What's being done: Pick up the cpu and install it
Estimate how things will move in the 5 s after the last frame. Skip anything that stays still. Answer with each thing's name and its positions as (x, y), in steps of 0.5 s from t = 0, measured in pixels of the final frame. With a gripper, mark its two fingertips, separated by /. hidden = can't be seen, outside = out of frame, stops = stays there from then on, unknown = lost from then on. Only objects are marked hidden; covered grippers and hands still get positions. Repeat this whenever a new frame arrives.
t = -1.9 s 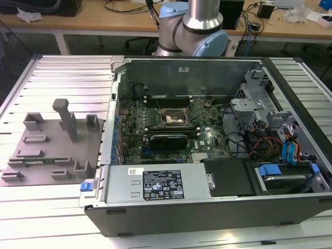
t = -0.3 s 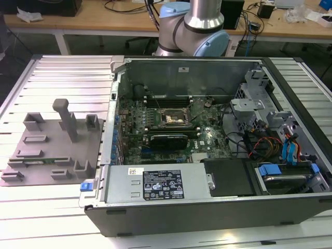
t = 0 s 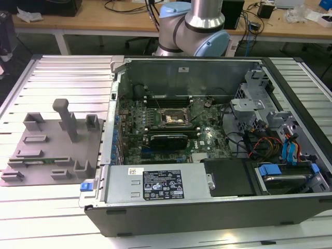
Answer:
square silver CPU chip: (0, 71) (2, 71) (5, 71) (12, 71) (18, 71) (24, 71) (30, 71) (37, 71) (44, 71) (51, 71) (58, 71)
gripper: (12, 75)/outside (21, 75)/outside (27, 75)/(2, 75) (34, 75)/(10, 75) (40, 75)/(16, 75) (45, 75)/(20, 75) (50, 75)/(26, 75) (57, 75)/(33, 75) (63, 75)/(39, 75) (70, 74)/(46, 75) (76, 74)/(52, 74)

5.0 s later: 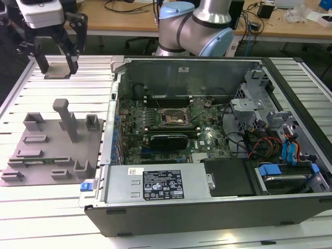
square silver CPU chip: (58, 71) (66, 71) (73, 71) (81, 71) (88, 71) (96, 70) (103, 70) (109, 70) (115, 70) (122, 70) (128, 69)
gripper: (76, 74)/(52, 74) (83, 74)/(59, 74) (90, 74)/(66, 74) (97, 74)/(73, 74) (103, 74)/(79, 74) (110, 74)/(87, 74) (117, 74)/(94, 74) (124, 73)/(101, 74) (129, 73)/(106, 73) (136, 73)/(113, 73) (141, 73)/(119, 73)

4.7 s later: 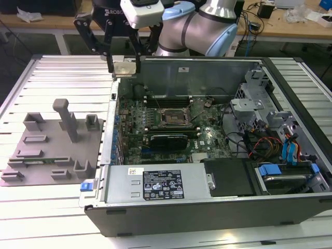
square silver CPU chip: (125, 70) (130, 69) (136, 69) (143, 69) (150, 68) (157, 68) (162, 69) (164, 70) (166, 72) (168, 74) (170, 77)
gripper: (138, 73)/(115, 73) (143, 73)/(121, 73) (149, 72)/(126, 72) (155, 72)/(133, 72) (162, 72)/(140, 72) (169, 71)/(147, 71) (174, 71)/(152, 71) (179, 71)/(158, 71) (180, 72)/(158, 72) (180, 75)/(158, 75) (180, 80)/(159, 80)

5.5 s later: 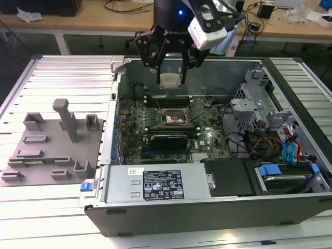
square silver CPU chip: (170, 81) (171, 85) (171, 89) (171, 93) (172, 95) (174, 98) (175, 100) (176, 103) (176, 103) (175, 104) (175, 106)
gripper: (181, 83)/(160, 84) (181, 87)/(161, 87) (181, 90)/(161, 90) (181, 94)/(162, 94) (181, 99)/(162, 99) (182, 103)/(164, 103) (184, 104)/(166, 104) (185, 105)/(168, 105) (184, 104)/(167, 105) (183, 105)/(167, 105) (182, 108)/(166, 108)

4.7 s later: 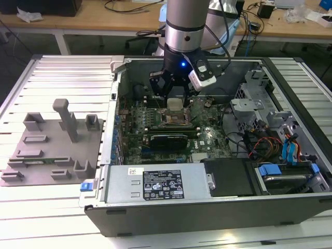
gripper: (183, 106)/(167, 106) (182, 109)/(166, 109) (182, 109)/(166, 109) (182, 109)/(166, 109) (182, 109)/(166, 109) (182, 109)/(166, 109) (182, 109)/(166, 109) (182, 109)/(166, 109) (182, 111)/(166, 108) stops

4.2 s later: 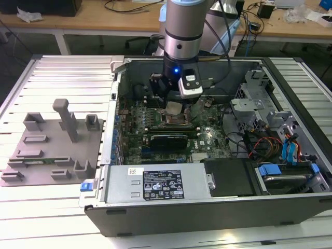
gripper: (182, 111)/(166, 108) (182, 112)/(167, 107) (181, 113)/(167, 107) (181, 114)/(168, 107) (180, 115)/(169, 107) (180, 115)/(169, 106) (179, 116)/(170, 106) (178, 117)/(171, 106) (177, 117)/(172, 107) stops

